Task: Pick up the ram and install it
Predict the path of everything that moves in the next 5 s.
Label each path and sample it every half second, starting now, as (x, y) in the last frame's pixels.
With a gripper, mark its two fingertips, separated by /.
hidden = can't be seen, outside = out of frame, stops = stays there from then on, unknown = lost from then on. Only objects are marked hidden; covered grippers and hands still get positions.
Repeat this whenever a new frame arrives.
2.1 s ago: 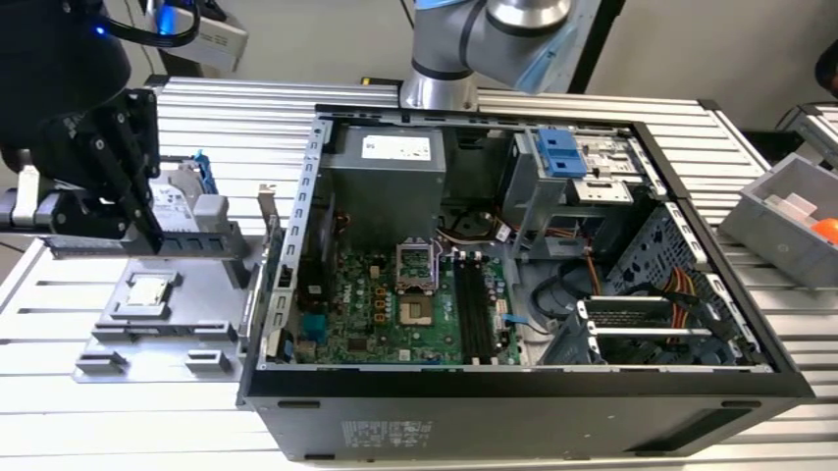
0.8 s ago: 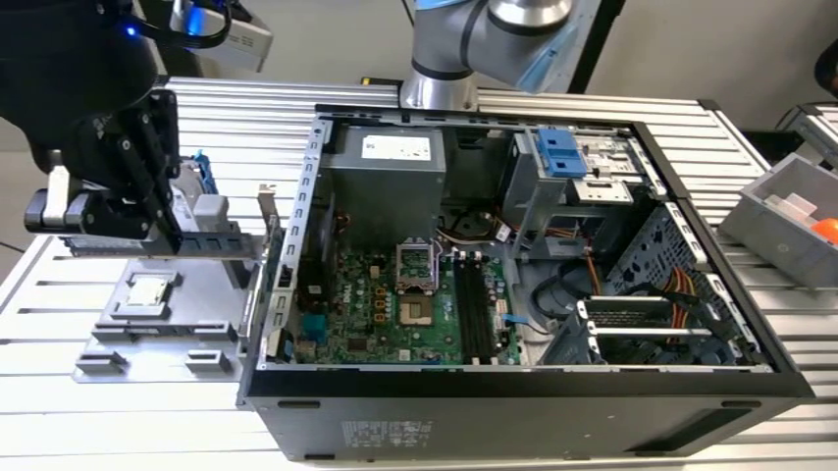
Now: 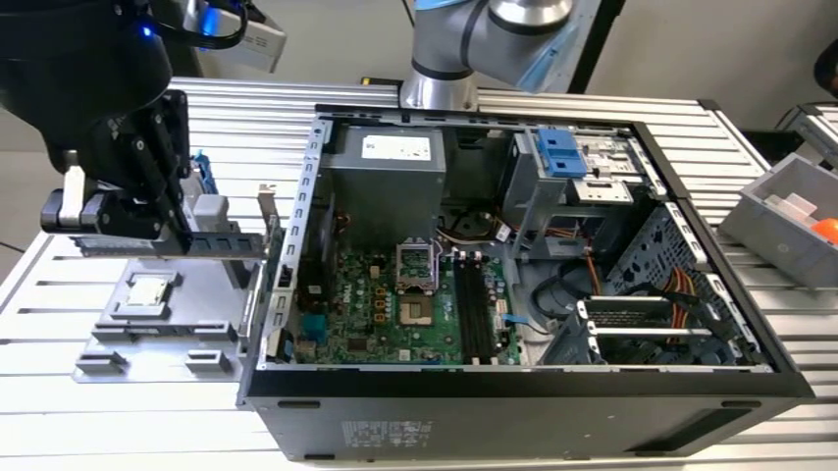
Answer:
blue RAM stick: (172, 245) (178, 245) (183, 245) (190, 245) (196, 245) (202, 245) (207, 245) (212, 245) (217, 245) (222, 245) (227, 245)
gripper: (177, 247)/(177, 247) (184, 247)/(184, 247) (190, 247)/(190, 247) (196, 247)/(196, 247) (203, 247)/(203, 247) (209, 247)/(209, 247) (215, 247)/(215, 247) (220, 247)/(220, 247) (226, 247)/(226, 247) (230, 247)/(230, 247) (236, 247)/(236, 247)

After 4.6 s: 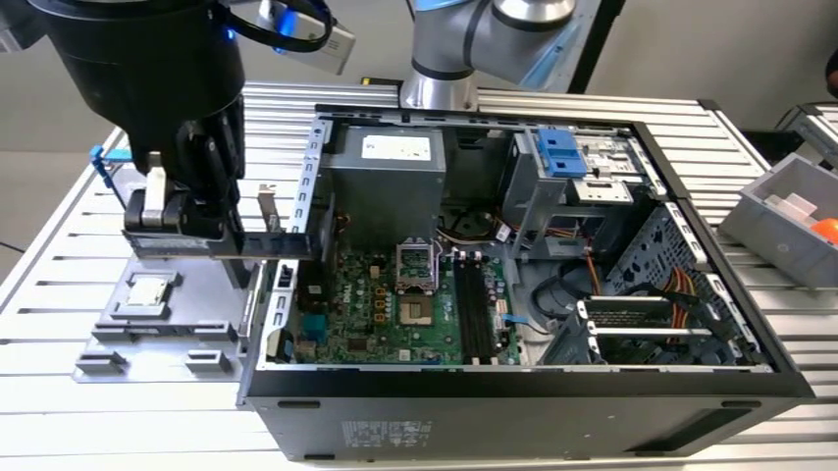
blue RAM stick: (223, 245) (228, 245) (233, 245) (238, 245) (242, 245) (245, 245) (250, 244) (256, 244) (260, 243) (264, 243) (268, 243)
gripper: (231, 247)/(231, 247) (238, 247)/(238, 247) (243, 247)/(243, 247) (245, 247)/(245, 247) (250, 247)/(250, 247) (254, 247)/(254, 247) (257, 247)/(257, 247) (263, 247)/(263, 247) (270, 247)/(270, 247) (275, 247)/(275, 247) (278, 247)/(278, 247)

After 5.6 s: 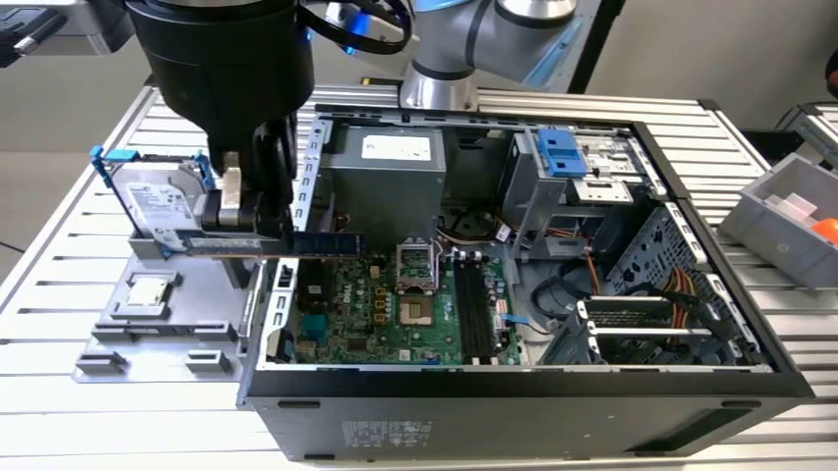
blue RAM stick: (272, 243) (275, 243) (278, 243) (281, 242) (284, 242) (289, 242) (296, 242) (302, 242) (308, 242) (314, 242) (321, 242)
gripper: (281, 246)/(281, 246) (286, 246)/(286, 246) (290, 246)/(290, 246) (292, 246)/(292, 246) (294, 246)/(294, 246) (301, 246)/(301, 246) (307, 246)/(307, 246) (313, 246)/(313, 246) (319, 245)/(319, 245) (325, 245)/(325, 245) (331, 245)/(331, 245)

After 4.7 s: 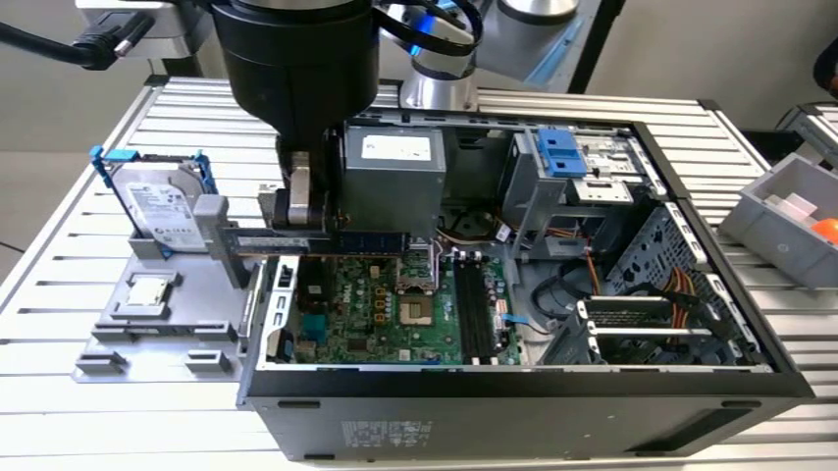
blue RAM stick: (317, 242) (324, 242) (331, 242) (338, 241) (345, 241) (353, 241) (361, 241) (368, 241) (377, 241) (386, 241) (394, 241)
gripper: (328, 245)/(328, 245) (334, 245)/(334, 245) (341, 245)/(341, 245) (348, 245)/(348, 245) (356, 245)/(356, 245) (363, 245)/(363, 245) (370, 244)/(370, 244) (379, 244)/(379, 244) (388, 244)/(388, 244) (397, 244)/(397, 244) (405, 244)/(405, 244)

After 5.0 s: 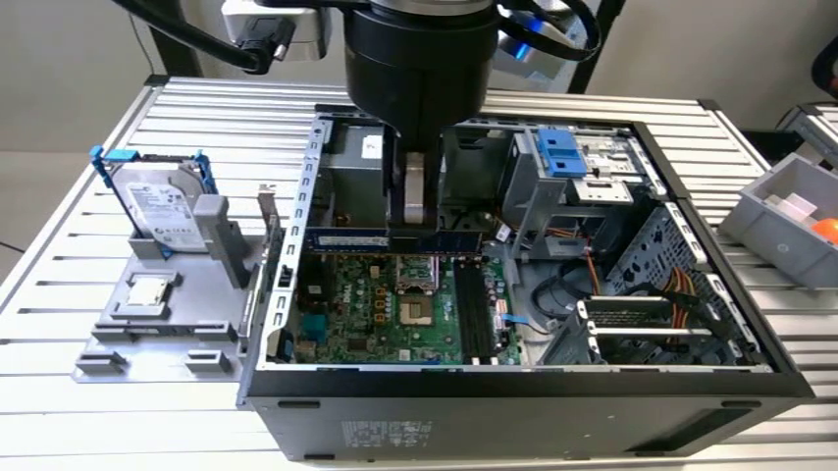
blue RAM stick: (394, 241) (402, 241) (409, 241) (417, 241) (424, 241) (431, 241) (438, 241) (445, 241) (453, 241) (459, 241) (465, 241)
gripper: (405, 244)/(405, 244) (413, 244)/(413, 244) (422, 244)/(422, 244) (429, 244)/(429, 244) (434, 244)/(434, 244) (441, 244)/(441, 244) (448, 244)/(448, 244) (454, 244)/(454, 244) (461, 244)/(461, 244) (468, 244)/(468, 244) (473, 244)/(473, 244)

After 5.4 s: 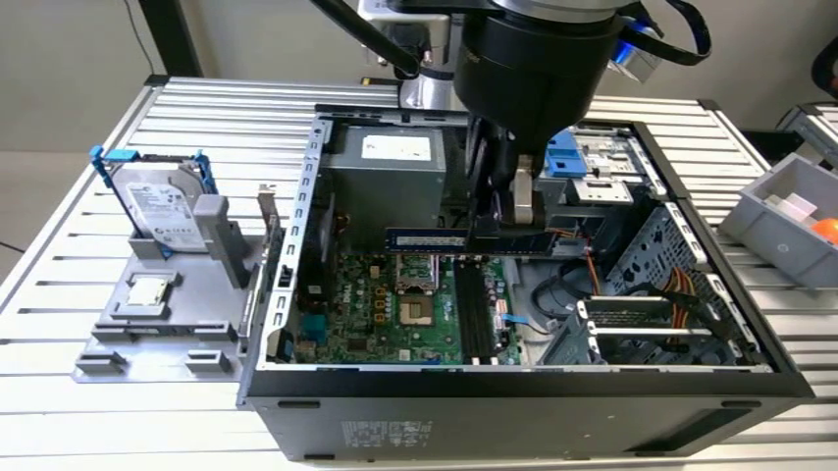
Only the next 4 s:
blue RAM stick: (470, 241) (475, 241) (480, 241) (484, 241) (489, 241) (494, 241) (500, 241) (506, 241) (512, 241)
gripper: (477, 244)/(477, 244) (482, 244)/(482, 244) (486, 244)/(486, 244) (490, 244)/(490, 244) (494, 244)/(494, 244) (499, 244)/(499, 244) (506, 243)/(506, 243) (513, 243)/(513, 243) (518, 243)/(518, 243)

